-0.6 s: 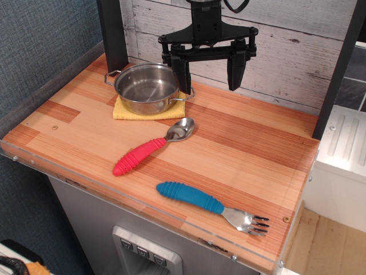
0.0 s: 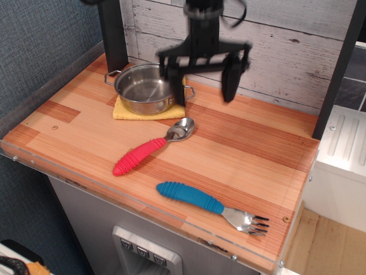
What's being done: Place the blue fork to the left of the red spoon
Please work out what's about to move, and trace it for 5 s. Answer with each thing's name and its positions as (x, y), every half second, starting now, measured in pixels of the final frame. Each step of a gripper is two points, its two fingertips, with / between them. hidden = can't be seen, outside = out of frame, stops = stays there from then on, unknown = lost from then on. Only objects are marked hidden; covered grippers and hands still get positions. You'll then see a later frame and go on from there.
blue-handled fork: (212, 206) (212, 206) (212, 206) (212, 205) (212, 204) (213, 203) (187, 184) (154, 162) (120, 143) (105, 133) (93, 124)
black robot gripper: (182, 105)/(227, 102) (184, 148)/(220, 131) (186, 191)/(212, 159) (189, 210)/(209, 176) (194, 211)/(208, 184) (199, 213)/(208, 193) (172, 196)/(180, 177) (138, 173)/(145, 155) (105, 154)/(115, 136) (89, 141)/(106, 128) (79, 127)/(98, 119)

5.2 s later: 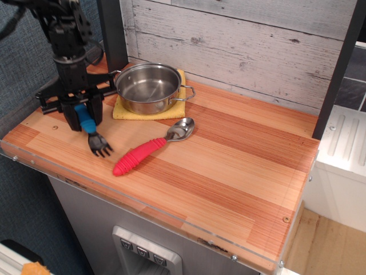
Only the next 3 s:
black robot gripper: (77, 131)/(97, 124) (77, 135)/(97, 129) (61, 142)/(98, 129) (65, 120)/(105, 105) (85, 106)/(127, 89) (118, 93)/(161, 77) (158, 83)/(204, 73)

